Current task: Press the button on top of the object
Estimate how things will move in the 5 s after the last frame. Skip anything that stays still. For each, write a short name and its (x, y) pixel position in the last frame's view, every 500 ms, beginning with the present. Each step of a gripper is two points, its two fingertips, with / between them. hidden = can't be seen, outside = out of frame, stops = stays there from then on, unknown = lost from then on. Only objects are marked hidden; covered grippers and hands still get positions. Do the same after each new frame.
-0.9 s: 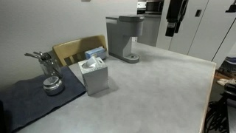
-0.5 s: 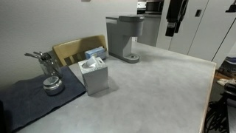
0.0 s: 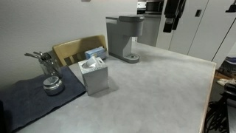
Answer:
robot gripper: (167, 32)/(174, 30) outside outside outside outside outside outside outside outside outside (133, 7)/(135, 7)

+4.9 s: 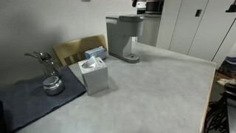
robot gripper: (133, 7)/(135, 7) (136, 9)/(137, 9) (138, 10)/(140, 10) (137, 14)/(139, 14) (137, 16)/(138, 16) (137, 16)/(138, 16) (137, 16)/(138, 16) (136, 15)/(137, 15) (134, 9)/(136, 9) (136, 5)/(143, 4) outside

